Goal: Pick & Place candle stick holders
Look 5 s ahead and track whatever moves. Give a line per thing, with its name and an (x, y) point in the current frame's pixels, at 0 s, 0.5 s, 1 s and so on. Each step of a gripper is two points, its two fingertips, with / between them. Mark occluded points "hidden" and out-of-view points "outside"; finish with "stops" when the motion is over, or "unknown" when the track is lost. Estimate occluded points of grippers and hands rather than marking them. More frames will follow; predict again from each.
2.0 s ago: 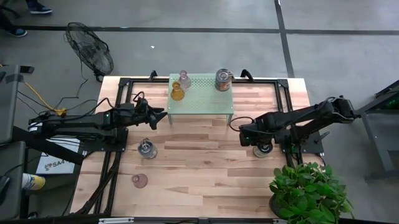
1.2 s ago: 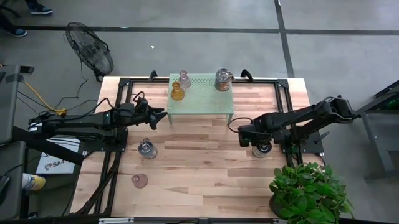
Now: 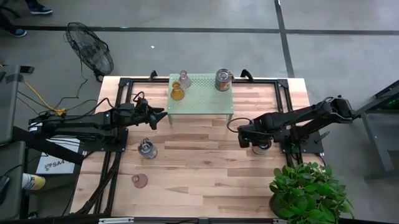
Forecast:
silver tin candle holder: (261, 146) (260, 143) (259, 136) (254, 126) (245, 117) (236, 108) (224, 99) (220, 95) (214, 91) (208, 86) (206, 82)
robot's right gripper: (256, 145)/(256, 145) (255, 143)/(255, 143) (258, 137)/(258, 137) (249, 125)/(249, 125) (235, 112)/(235, 112) (234, 106)/(234, 106) (219, 99)/(219, 99) (214, 97)/(214, 97) (207, 92)/(207, 92) (202, 85)/(202, 85) (201, 80)/(201, 80)

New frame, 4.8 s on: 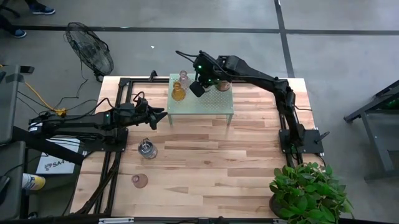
robot's right gripper: (201, 80)/(201, 80) (201, 81)/(201, 81) (202, 81)/(202, 81) (200, 83)/(204, 78) (195, 87)/(200, 82) (195, 84)/(200, 77) (206, 81)/(211, 74) (221, 81)/(224, 77) (224, 83)/(224, 83) (222, 90)/(223, 90) (220, 102)/(220, 102)

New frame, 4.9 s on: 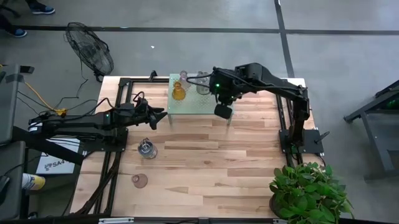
robot's left gripper: (164, 109)/(167, 113) (164, 109)/(167, 113) (164, 109)/(167, 113) (164, 109)/(167, 113) (164, 109)/(167, 113) (164, 109)/(167, 113) (164, 109)/(167, 113) (164, 109)/(167, 113) (166, 115)/(168, 120) (146, 121)/(150, 125) (136, 134)/(143, 135)
robot's right gripper: (220, 98)/(220, 98) (214, 102)/(214, 102) (214, 107)/(214, 107) (237, 108)/(237, 108) (241, 114)/(241, 113) (244, 112)/(244, 111) (246, 117)/(246, 117) stops

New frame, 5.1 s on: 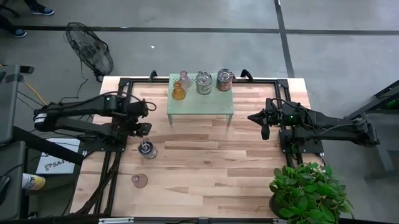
silver tin candle holder: (147, 149) (147, 149) (147, 149) (147, 149) (147, 149) (147, 150) (150, 151) (158, 153) (176, 155) (202, 162) (228, 165)
robot's left gripper: (135, 136)/(142, 137) (134, 141)/(141, 143) (134, 142)/(141, 144) (135, 145)/(142, 147) (137, 146)/(139, 147) (137, 147)/(139, 147) (139, 147)/(139, 147) (149, 147)/(149, 148) (167, 150)/(167, 150) (185, 148)/(185, 149) (188, 142)/(188, 142)

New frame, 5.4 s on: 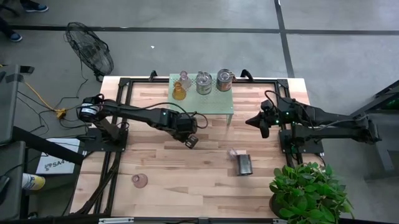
silver tin candle holder: (243, 164) (263, 162) (279, 161) (279, 161) (281, 162) (281, 162) (282, 163) (281, 166) (277, 170) (273, 172) (271, 172)
robot's left gripper: (187, 137)/(187, 137) (180, 122)/(180, 122) (180, 116)/(180, 116) (177, 108)/(180, 112) (177, 106)/(181, 114) (171, 102)/(176, 110) (166, 99)/(171, 106) stops
robot's right gripper: (244, 122)/(244, 122) (265, 124)/(265, 124) (270, 142)/(270, 142) (276, 149)/(282, 149) (274, 162)/(286, 161) (276, 160)/(288, 159) (276, 162)/(288, 162) (274, 164)/(288, 162) (269, 165)/(284, 164) (266, 167)/(280, 167) (263, 167)/(277, 167)

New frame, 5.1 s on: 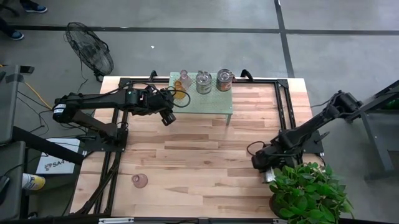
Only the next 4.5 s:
silver tin candle holder: (270, 172) (268, 169) (262, 163) (250, 149) (239, 130) (231, 116) (225, 103) (221, 97) (217, 95) (216, 95)
robot's right gripper: (262, 167)/(276, 167) (260, 165)/(274, 165) (251, 160)/(263, 158) (239, 152)/(248, 146) (230, 134)/(238, 124) (224, 118)/(232, 106) (218, 105)/(225, 92) (207, 100)/(216, 88) (206, 95)/(215, 84) (207, 95)/(217, 85)

